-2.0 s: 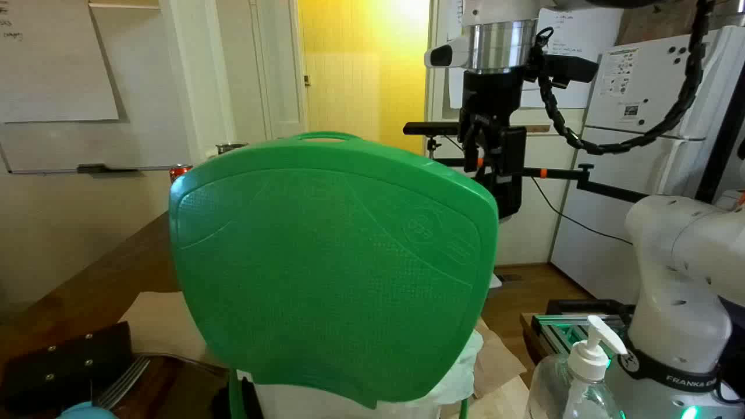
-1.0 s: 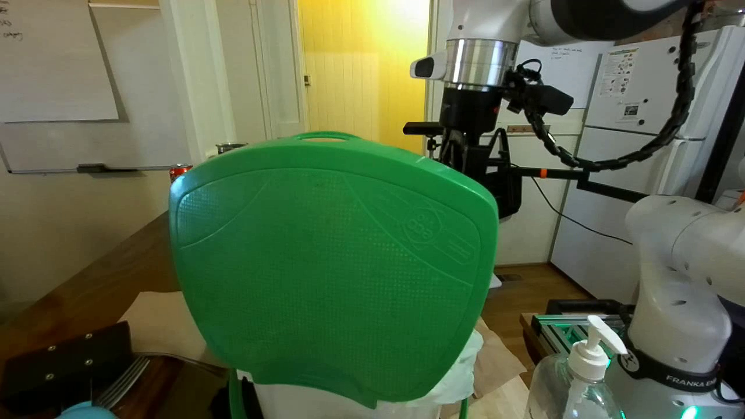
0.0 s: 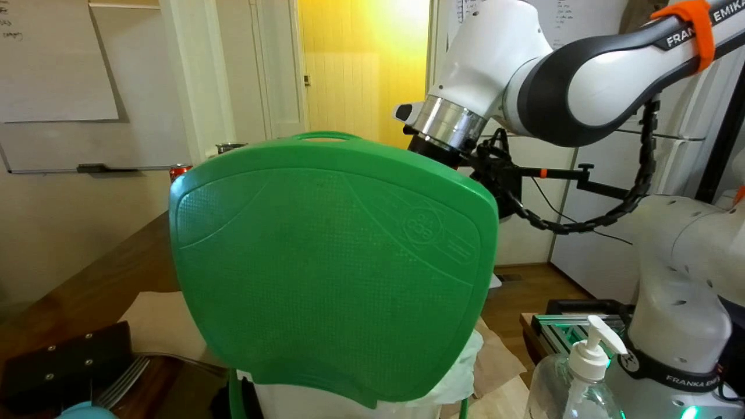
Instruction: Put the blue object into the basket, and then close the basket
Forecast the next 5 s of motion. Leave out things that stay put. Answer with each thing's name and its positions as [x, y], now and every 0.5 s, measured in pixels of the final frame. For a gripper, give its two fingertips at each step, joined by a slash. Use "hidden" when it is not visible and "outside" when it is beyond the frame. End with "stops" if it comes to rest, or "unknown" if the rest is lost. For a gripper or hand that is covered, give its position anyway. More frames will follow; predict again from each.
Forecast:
gripper: [391, 235]/[386, 256] [371, 258]/[365, 277] [362, 264]/[360, 270] [356, 246]/[356, 247] [359, 231]/[359, 231] [367, 266]/[367, 266] [370, 315]/[370, 316] [347, 328]/[347, 329] [336, 307]/[332, 321] [349, 259]/[343, 284] [371, 212]/[371, 230]

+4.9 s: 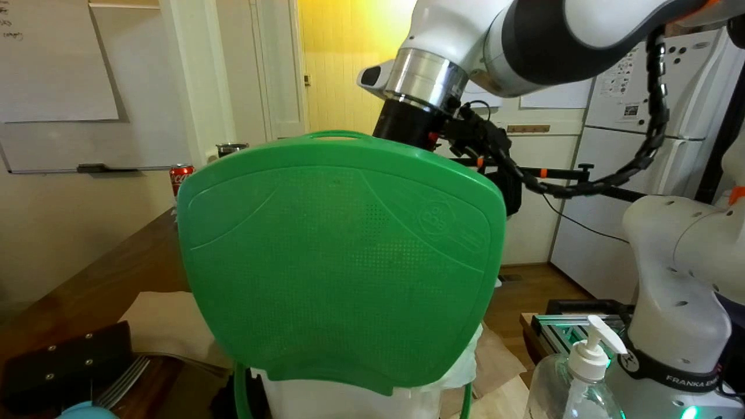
green basket lid: [341, 261] [341, 261] [341, 261] [341, 261] [341, 261] [342, 268] [343, 270] [339, 274] [341, 273] [349, 305] [356, 338]
gripper: [365, 227]/[364, 248] [386, 175]/[390, 186] [397, 142]/[412, 142] [402, 136]/[432, 117] [400, 166]/[431, 146] [396, 186]/[419, 169] [393, 182]/[409, 157] [391, 189]/[395, 165] [394, 192]/[390, 181] [414, 202]/[411, 221] [435, 200]/[437, 231]

